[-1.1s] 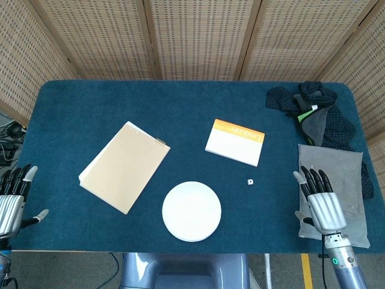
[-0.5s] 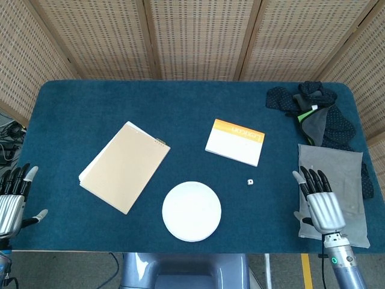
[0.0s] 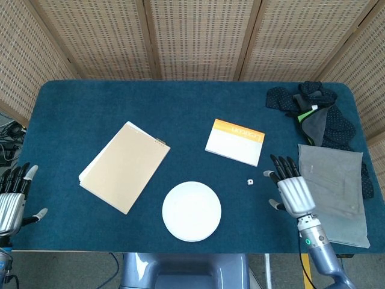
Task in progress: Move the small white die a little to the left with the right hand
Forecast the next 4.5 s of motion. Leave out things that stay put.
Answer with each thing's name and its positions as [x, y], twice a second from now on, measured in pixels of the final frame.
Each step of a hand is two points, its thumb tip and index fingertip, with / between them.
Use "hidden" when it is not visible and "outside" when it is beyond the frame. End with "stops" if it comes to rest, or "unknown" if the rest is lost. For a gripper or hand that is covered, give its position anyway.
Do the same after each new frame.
small white die: [250, 182] [250, 182] [251, 181] [251, 181] [252, 181] [252, 182] [245, 173] [230, 161] [222, 169] [221, 169]
right robot hand: [270, 200]/[264, 173] [244, 193]/[242, 176] [246, 186]/[245, 175] [250, 184]/[250, 176] [251, 184]/[251, 178] [251, 185]/[252, 179] [246, 177]/[245, 170] [230, 164]/[230, 157] [234, 170]/[228, 147] [257, 186]/[250, 151]

